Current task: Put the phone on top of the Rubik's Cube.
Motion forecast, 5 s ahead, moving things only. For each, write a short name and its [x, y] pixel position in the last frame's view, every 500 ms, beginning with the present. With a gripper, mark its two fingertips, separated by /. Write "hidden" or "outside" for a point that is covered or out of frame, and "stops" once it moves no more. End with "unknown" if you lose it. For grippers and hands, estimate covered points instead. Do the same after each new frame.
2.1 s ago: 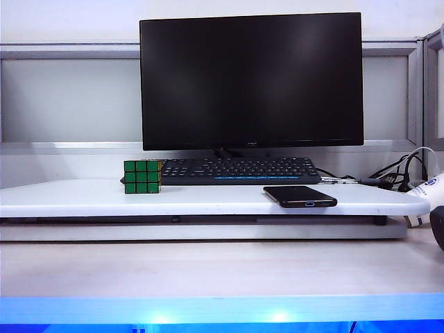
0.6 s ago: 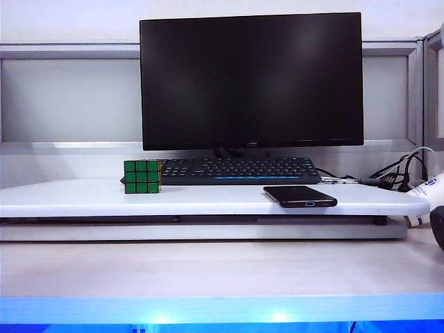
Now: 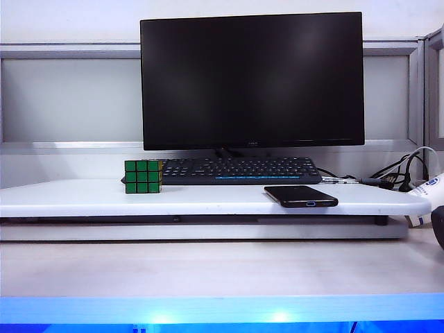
black smartphone: [300, 196] [300, 196] [300, 196] [300, 196] [299, 195] [298, 193] [293, 184] [280, 164] [238, 127] [225, 110] [198, 117]
robot's right gripper: outside outside [372, 102]/[398, 163] [323, 151]/[346, 202] [314, 173]/[335, 218] [314, 188]/[320, 202] [313, 184]/[315, 189] [303, 161]/[305, 166] [257, 120]/[258, 124] [237, 100]/[238, 105] [207, 106]/[209, 111]

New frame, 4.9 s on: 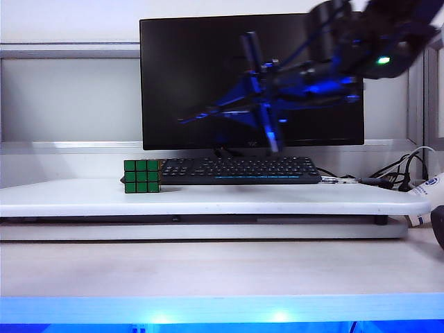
black smartphone: [201, 115] [177, 130] [160, 131] [157, 140] [145, 146] [144, 153] [146, 152] [146, 151] [148, 155] stops
robot's right gripper: [212, 106]/[213, 110] [187, 123]/[189, 127] [171, 125]/[173, 129] [169, 140]/[170, 144] [153, 146]/[155, 150] [156, 149]/[157, 153] [158, 149]/[159, 153] [157, 140]/[160, 153] [154, 134]/[162, 161] [155, 135]/[169, 178] [183, 138]/[197, 178]

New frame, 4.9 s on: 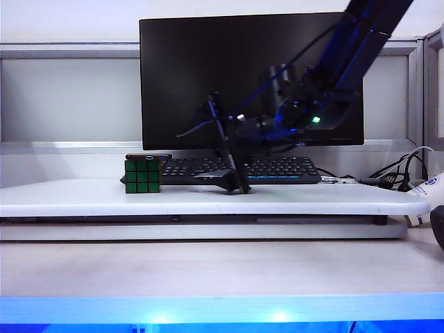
robot's right gripper: [179, 137]/[193, 178] [200, 136]/[215, 174] [219, 120]/[238, 150] [253, 105]/[275, 117] [325, 94]/[336, 96] [372, 118]/[373, 118] [416, 136]/[416, 136] outside outside outside outside

